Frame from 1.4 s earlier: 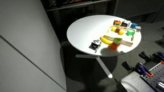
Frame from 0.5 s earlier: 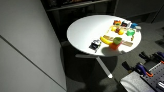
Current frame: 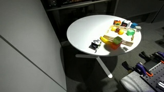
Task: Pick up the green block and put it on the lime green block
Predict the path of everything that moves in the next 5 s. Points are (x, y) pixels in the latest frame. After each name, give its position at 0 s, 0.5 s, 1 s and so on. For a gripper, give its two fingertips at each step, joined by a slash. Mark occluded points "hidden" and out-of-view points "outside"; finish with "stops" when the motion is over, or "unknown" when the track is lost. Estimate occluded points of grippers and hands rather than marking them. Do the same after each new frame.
black robot gripper: outside outside outside (146, 13)/(155, 13) (141, 16)/(150, 16) (138, 18)/(147, 18) (136, 20)/(145, 20) (134, 21)/(143, 22) (132, 25)/(140, 26) (131, 27)/(139, 28) (131, 29)/(138, 30)

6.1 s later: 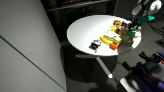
green block: (130, 32) (130, 32) (130, 32) (129, 31) (127, 29) (125, 27) (125, 27) (124, 29) (124, 30) (122, 32) (120, 35)
black robot gripper: (129, 31)/(136, 31) (128, 31)/(134, 30) (128, 31)/(133, 30) (127, 30)/(132, 29) (125, 28)/(129, 26) (124, 27)/(128, 25) (124, 27)/(128, 25) (123, 29)/(127, 27) (122, 30)/(126, 28) (121, 32)/(125, 29) (119, 35)/(122, 32)

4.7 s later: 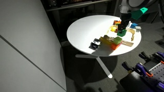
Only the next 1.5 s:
green block: (122, 33) (119, 36) (118, 36) (118, 37)
black robot gripper: (120, 33)/(124, 30) (118, 35)/(121, 33) (117, 36)/(120, 33) (119, 38)/(120, 33)

